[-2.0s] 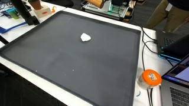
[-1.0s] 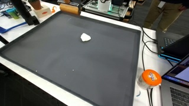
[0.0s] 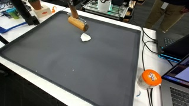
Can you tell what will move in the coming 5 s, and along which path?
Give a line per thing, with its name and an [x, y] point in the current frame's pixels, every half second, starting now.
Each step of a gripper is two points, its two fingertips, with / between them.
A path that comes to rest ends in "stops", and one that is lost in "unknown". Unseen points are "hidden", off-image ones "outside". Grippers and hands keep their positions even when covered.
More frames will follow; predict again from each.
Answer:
wooden roller with handle: [77, 21] [78, 17] [76, 19] [75, 22] [75, 22] [75, 23] [77, 26] [77, 27] [77, 28] [78, 28] [77, 30]
gripper: outside outside outside/[71, 1] outside/[70, 4] outside/[68, 4] outside/[71, 3] [63, 6]/[71, 11] [64, 9]/[71, 14] [63, 13]/[71, 17] stops

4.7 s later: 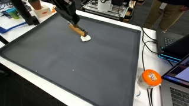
wooden roller with handle: [78, 29] [76, 31] [76, 35] [76, 37] [75, 37] [75, 34] [74, 30] [75, 25] [74, 25] [72, 23] [70, 20]
gripper: [65, 13]/[72, 17] [63, 14]/[70, 18] [63, 20]/[70, 24] [64, 23]/[70, 28] [64, 24]/[71, 28] [60, 19]/[66, 23] [59, 8]/[65, 13] outside/[64, 1] outside/[63, 2] outside outside

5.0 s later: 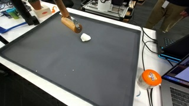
wooden roller with handle: [70, 20] [73, 21] [75, 23] [76, 23] [77, 24] [78, 23] [80, 20] [79, 21] [78, 23] stops
gripper: outside outside outside/[65, 2] [59, 7]/[64, 11] [63, 5]/[68, 9] [72, 2]/[77, 5] outside/[79, 1] outside/[78, 3] [71, 1]/[76, 4] [72, 3]/[77, 6] [73, 3]/[77, 5]

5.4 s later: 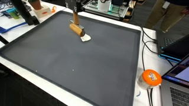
wooden roller with handle: [77, 27] [77, 25] [77, 23] [78, 24] [79, 24] [78, 22] [78, 22] [76, 22] [80, 24] [79, 26] [82, 27]
gripper: [72, 6]/[77, 8] [73, 6]/[78, 8] [74, 2]/[79, 4] [75, 4]/[80, 6] [76, 4]/[82, 6] [73, 4]/[79, 3] [72, 3]/[78, 3] [70, 3]/[77, 2] [75, 5]/[82, 4] [74, 6]/[81, 6] [77, 10]/[84, 9]

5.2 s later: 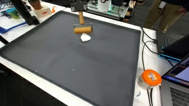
wooden roller with handle: [83, 27] [81, 27] [81, 27] [81, 26] [83, 27] [84, 27] [86, 27] [89, 25] [92, 21] [96, 18] [97, 19]
gripper: [77, 10]/[84, 9] [76, 10]/[83, 9] [76, 9]/[83, 8] [76, 9]/[82, 8] [78, 11]/[84, 10] [78, 11]/[85, 10] [80, 11]/[87, 10] [87, 6]/[94, 7] [91, 14]/[96, 16] [98, 6]/[104, 8] outside/[105, 1]

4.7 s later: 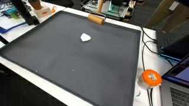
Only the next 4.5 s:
wooden roller with handle: [97, 17] [96, 19] [97, 15] [97, 6] [99, 4] hidden hidden hidden [70, 1] [75, 3]
gripper: outside [99, 0]/[105, 2] [98, 7]/[103, 9] outside outside outside outside outside outside outside

